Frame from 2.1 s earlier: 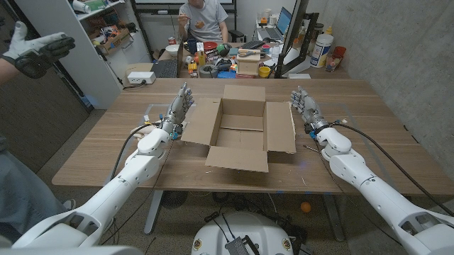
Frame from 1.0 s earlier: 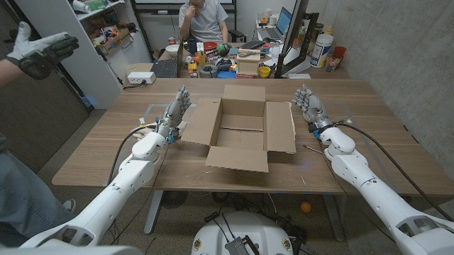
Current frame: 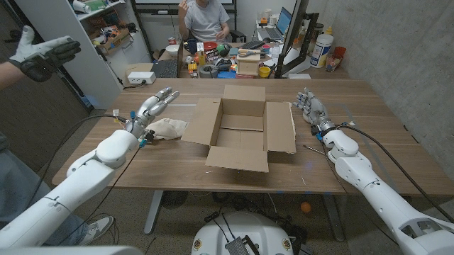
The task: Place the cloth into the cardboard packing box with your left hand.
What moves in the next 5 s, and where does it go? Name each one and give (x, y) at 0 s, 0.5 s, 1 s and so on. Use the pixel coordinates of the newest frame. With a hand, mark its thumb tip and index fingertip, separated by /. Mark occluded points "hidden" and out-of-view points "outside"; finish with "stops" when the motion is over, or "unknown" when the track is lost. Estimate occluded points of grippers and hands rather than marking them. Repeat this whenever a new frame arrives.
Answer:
left robot hand: (179, 93)/(171, 89) (179, 102)/(168, 89) (176, 112)/(169, 93) (167, 121)/(166, 98) (150, 126)/(154, 103) (145, 128)/(149, 105) (148, 131)/(152, 109) (155, 132)/(159, 111) (158, 132)/(164, 113) (157, 137)/(162, 118) (157, 138)/(161, 122)
right robot hand: (306, 88)/(297, 94) (303, 88)/(296, 95) (302, 89)/(296, 96) (299, 90)/(295, 97) (296, 92)/(292, 98) (296, 87)/(292, 94) (298, 81)/(293, 88) stops
gloved human hand: (28, 26)/(71, 38) (24, 26)/(68, 38) (14, 24)/(60, 35) (6, 23)/(53, 35) (3, 20)/(51, 31) (2, 13)/(49, 23) (2, 9)/(48, 20) (3, 8)/(50, 19) (7, 9)/(54, 20) (11, 9)/(57, 20) (13, 10)/(58, 21)
seated person's left hand (image left): (184, 4)/(186, 1) (172, 4)/(171, 1) (175, 7)/(175, 5) (190, 19)/(193, 19) (192, 26)/(195, 28) (191, 26)/(193, 29) (192, 24)/(193, 27) (194, 24)/(196, 27) stops
seated person's right hand (image right): (219, 33)/(216, 36) (212, 7)/(210, 6) (212, 27)/(208, 30) outside outside outside outside outside outside outside outside

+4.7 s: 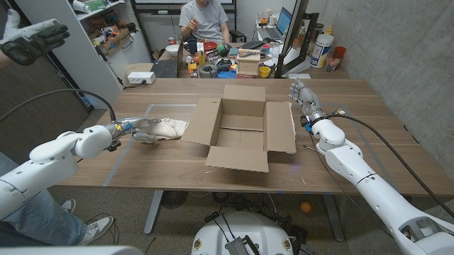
cream cloth: (160, 130) (161, 133) (161, 136) (162, 140) (162, 130) (163, 121) (164, 105) (183, 94) (208, 93) (228, 103) (236, 115)
left robot hand: (157, 139)/(161, 120) (157, 138)/(162, 122) (157, 137)/(162, 124) (157, 136)/(163, 126) (157, 126)/(164, 115) (158, 115)/(165, 105) (158, 99)/(165, 88) (177, 89)/(183, 77) (203, 87)/(210, 74) (224, 95)/(231, 84) (232, 108)/(240, 98)
right robot hand: (297, 79)/(292, 85) (297, 80)/(291, 86) (297, 81)/(291, 87) (297, 81)/(291, 89) (301, 82)/(295, 89) (306, 82)/(299, 89) (312, 80)/(304, 86) (321, 79)/(312, 86) (330, 79)/(321, 86) stops

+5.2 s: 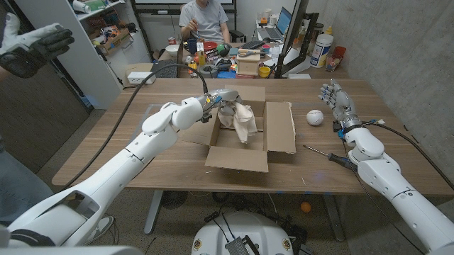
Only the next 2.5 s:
cream cloth: (238, 120) (240, 129) (241, 133) stops
left robot hand: (233, 113)/(242, 103) (239, 124)/(247, 111) (242, 126)/(248, 111) (242, 124)/(245, 106) (238, 112)/(239, 95) (231, 91)/(229, 78)
gloved human hand: (11, 13)/(61, 25) (12, 13)/(62, 25) (11, 12)/(61, 24) (9, 10)/(58, 22) (5, 9)/(54, 20) (1, 8)/(48, 18)

